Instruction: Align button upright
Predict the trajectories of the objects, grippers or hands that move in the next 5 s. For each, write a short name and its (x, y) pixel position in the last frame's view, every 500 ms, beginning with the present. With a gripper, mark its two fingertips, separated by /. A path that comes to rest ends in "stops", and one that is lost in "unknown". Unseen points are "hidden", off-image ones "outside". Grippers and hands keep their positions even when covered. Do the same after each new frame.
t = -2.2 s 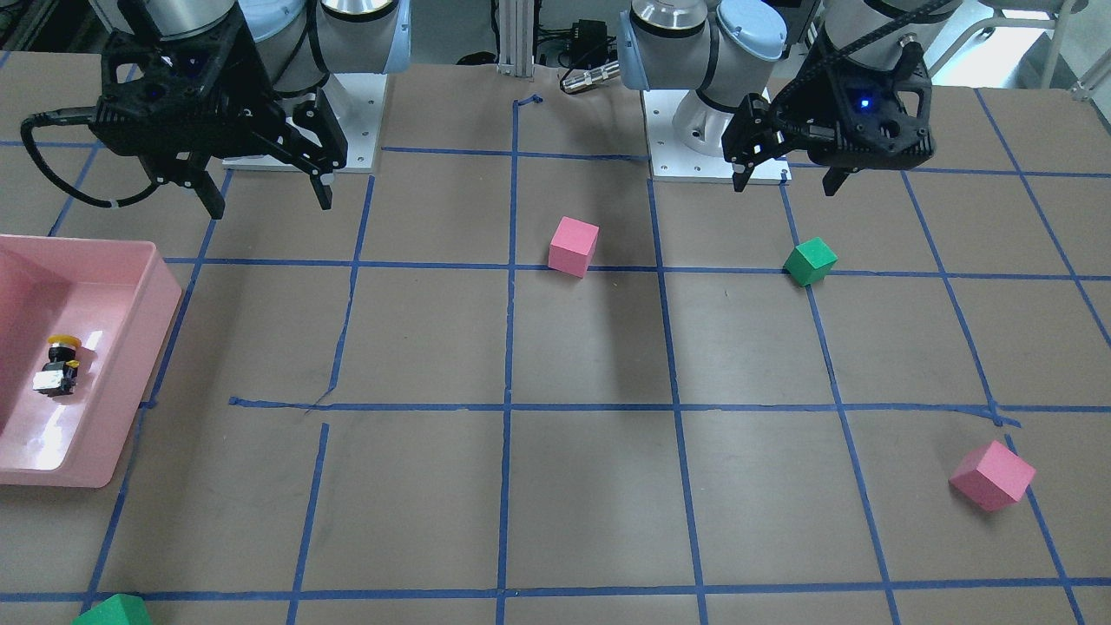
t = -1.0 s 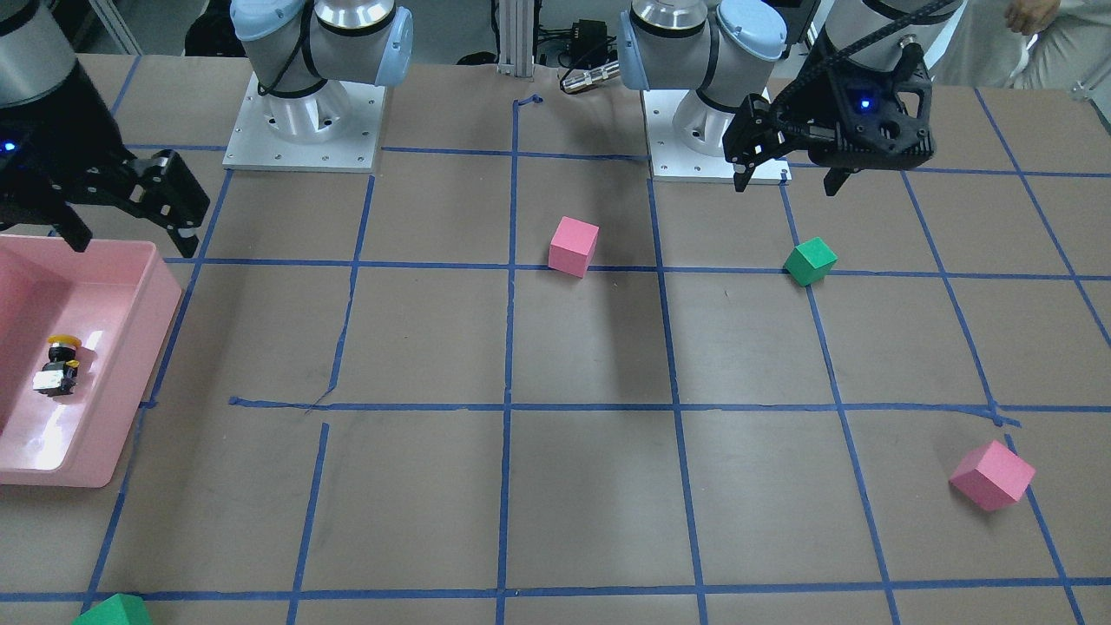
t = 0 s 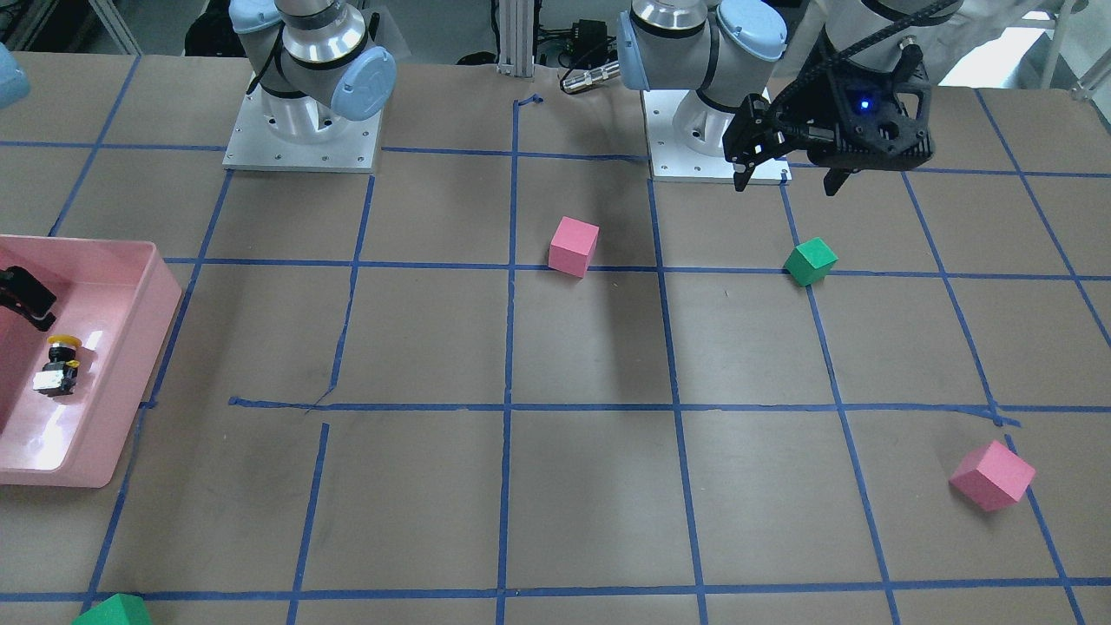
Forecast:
robot's right gripper: (49, 327)/outside (76, 338)/(15, 322) (85, 343)/(25, 327) (82, 346)/(20, 334) (74, 370)/(5, 373) (88, 370)/(21, 377) (94, 373)/(27, 383) (96, 372)/(29, 382) (98, 366)/(32, 374) (98, 364)/(45, 371) (82, 366)/(56, 370)

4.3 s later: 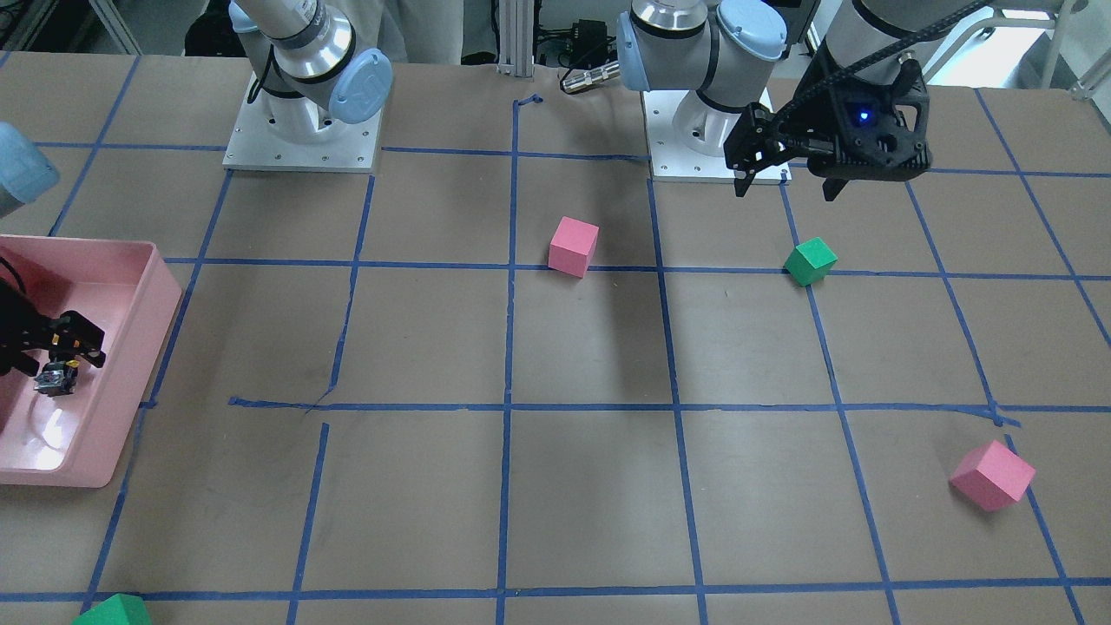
yellow-capped black push button: (57, 366) (59, 367) (60, 368) (74, 369) (98, 369) (240, 377) (458, 388) (491, 390) (515, 392) (527, 392) (525, 391)
robot's right gripper: (101, 363)/(39, 371) (92, 364)/(49, 370) (77, 367)/(51, 370) (31, 366)/(3, 368) (47, 357)/(13, 358) (262, 367)/(230, 367) (476, 380)/(449, 379) (544, 385)/(519, 385) (546, 392)/(522, 394) (540, 387)/(516, 389) (537, 387)/(513, 389)

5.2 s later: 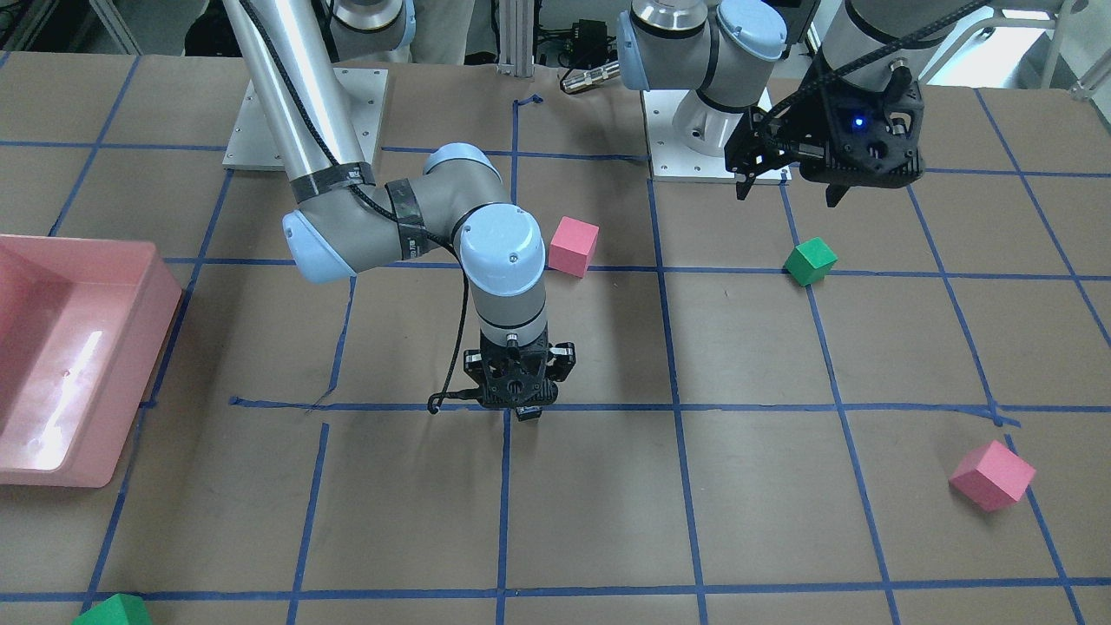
robot's left gripper: (825, 201)/(744, 194) (824, 214)/(745, 207) (804, 261)/(728, 254) (706, 300)/(633, 285) (630, 314)/(563, 303) (582, 322)/(518, 321) (554, 349)/(491, 348) (552, 364)/(492, 364) (544, 380)/(487, 381) (532, 389)/(492, 389) (522, 383)/(496, 383)
robot's right gripper: (541, 386)/(509, 388) (543, 373)/(477, 375) (433, 294)/(356, 295) (356, 201)/(267, 201) (336, 196)/(245, 192) stops

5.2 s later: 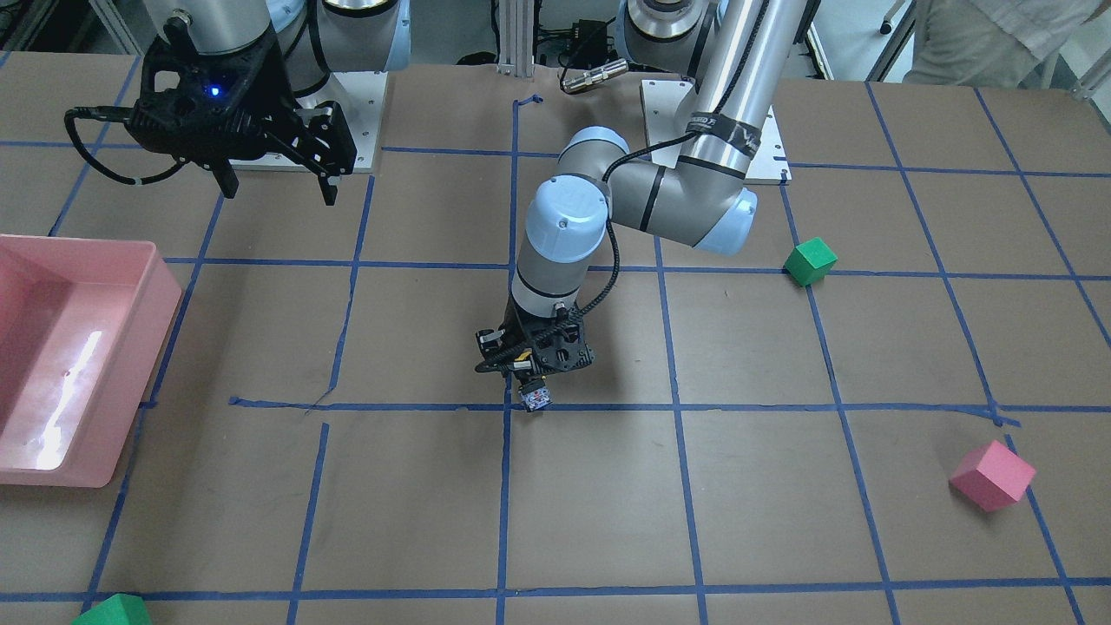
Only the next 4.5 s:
yellow-capped black push button: (531, 382) (516, 368) (500, 354) (485, 341) (487, 343) stops
robot's left gripper: (524, 377)/(498, 381) (489, 357)/(473, 374) (465, 332)/(455, 354) (469, 332)/(460, 354) (471, 336)/(461, 358) (485, 327)/(468, 372) (526, 345)/(508, 397) (659, 357)/(614, 391) (802, 297)/(735, 320) (840, 244)/(767, 263)

